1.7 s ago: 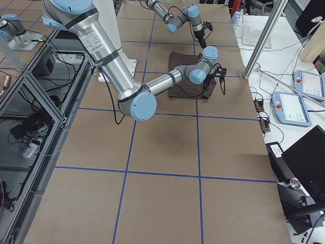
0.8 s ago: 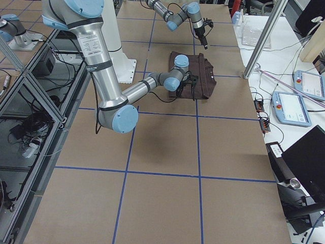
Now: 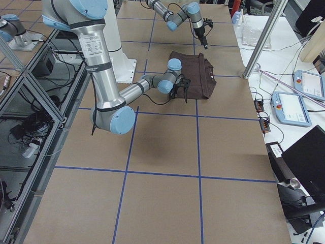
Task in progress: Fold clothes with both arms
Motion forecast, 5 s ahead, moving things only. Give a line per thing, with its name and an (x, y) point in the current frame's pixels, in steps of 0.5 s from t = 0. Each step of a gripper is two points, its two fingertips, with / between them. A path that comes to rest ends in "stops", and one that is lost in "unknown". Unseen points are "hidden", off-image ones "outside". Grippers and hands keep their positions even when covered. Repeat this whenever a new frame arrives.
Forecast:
dark brown shirt: (191, 76) (190, 77) (184, 79) (168, 85) (158, 88) (158, 88) (158, 88) (160, 87) (164, 85) (168, 83) (174, 80)
robot's left gripper: (202, 45)/(206, 49) (202, 45)/(206, 49) (203, 45)/(206, 49) (202, 44)/(205, 48) (188, 48)/(192, 52) (166, 54)/(171, 58) (156, 59)/(162, 63) (158, 61)/(162, 65) (161, 63)/(163, 64) (173, 58)/(173, 58) (193, 58)/(193, 58)
robot's right gripper: (176, 92)/(173, 99) (171, 96)/(171, 96) (155, 97)/(155, 97) (126, 93)/(126, 95) (136, 85)/(133, 93) (157, 77)/(153, 88) (163, 76)/(159, 87) stops

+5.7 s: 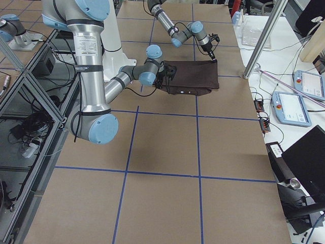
robot's left gripper: (214, 62)/(215, 62) (214, 55)/(215, 58) (206, 45)/(207, 50) (198, 37)/(198, 42) (196, 38)/(196, 43) stops
robot's right gripper: (166, 77)/(161, 88) (167, 77)/(163, 88) (167, 75)/(163, 85) (163, 74)/(161, 82) (158, 78)/(155, 86) (157, 80)/(154, 87) (156, 82)/(153, 88) (157, 83)/(153, 89) (157, 84)/(154, 90) (158, 79)/(155, 85) (156, 79)/(154, 85)

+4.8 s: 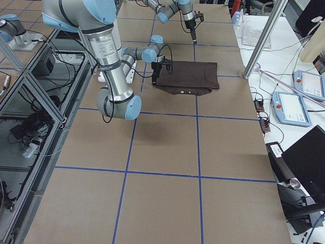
robot's right gripper: (158, 78)/(155, 85) (155, 80)/(153, 86) (154, 81)/(151, 88) (154, 83)/(151, 89) (156, 85)/(153, 92) (156, 89)/(153, 96) (157, 87)/(154, 94) (172, 80)/(170, 87) (186, 81)/(184, 88) (186, 84)/(184, 91) (185, 86)/(183, 92)

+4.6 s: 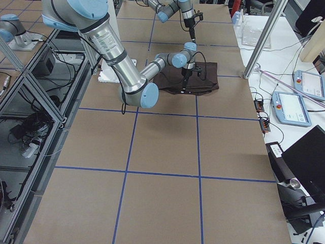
robot's left gripper: (194, 40)/(194, 44) (194, 39)/(194, 43) (194, 39)/(194, 43) (194, 39)/(194, 43) (193, 37)/(193, 41) (180, 45)/(183, 47) (164, 55)/(169, 58) (157, 57)/(163, 61) (154, 59)/(160, 63) stops
robot's right gripper: (185, 85)/(184, 91) (185, 86)/(183, 92) (185, 88)/(184, 94) (187, 93)/(185, 99) (190, 88)/(189, 96) (184, 77)/(183, 86) (177, 72)/(175, 81) stops

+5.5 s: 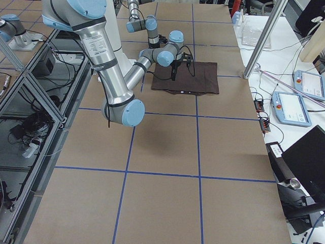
robot's left gripper: (158, 63)/(158, 63) (157, 62)/(158, 62) (157, 61)/(157, 61) (157, 61)/(157, 61) (157, 61)/(157, 61) (157, 61)/(157, 61) (157, 61)/(157, 61) (157, 60)/(157, 60) (157, 60)/(157, 60) (155, 58)/(156, 59) (144, 51)/(144, 51)
robot's right gripper: (175, 71)/(173, 80) (175, 70)/(173, 80) (171, 69)/(165, 78) (165, 75)/(159, 82) (163, 82)/(157, 89) (162, 84)/(156, 91) (162, 84)/(156, 91) (160, 87)/(158, 89) (160, 87)/(159, 87) (159, 81)/(159, 81) (152, 76)/(152, 77)

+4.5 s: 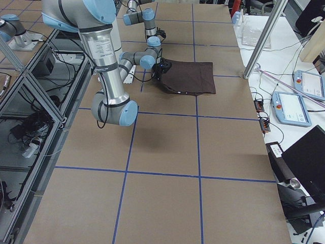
dark brown shirt: (183, 76) (181, 75) (178, 73) (178, 73) (181, 73) (184, 73) (186, 74) stops
robot's left gripper: (156, 59)/(156, 59) (145, 51)/(145, 52) (143, 48)/(144, 48) (162, 46)/(162, 46) (187, 50)/(187, 50) (207, 47)/(210, 50) (206, 43)/(209, 47) (206, 22)/(207, 26) outside/(199, 3) outside outside
robot's right gripper: (159, 81)/(159, 81) (153, 77)/(152, 77) (153, 72)/(153, 72) (172, 70)/(172, 71) (188, 73)/(187, 74) (202, 78)/(200, 81) (210, 77)/(205, 85) (220, 101)/(217, 112) (212, 146)/(213, 162) (188, 166)/(189, 186) (180, 160)/(180, 180)

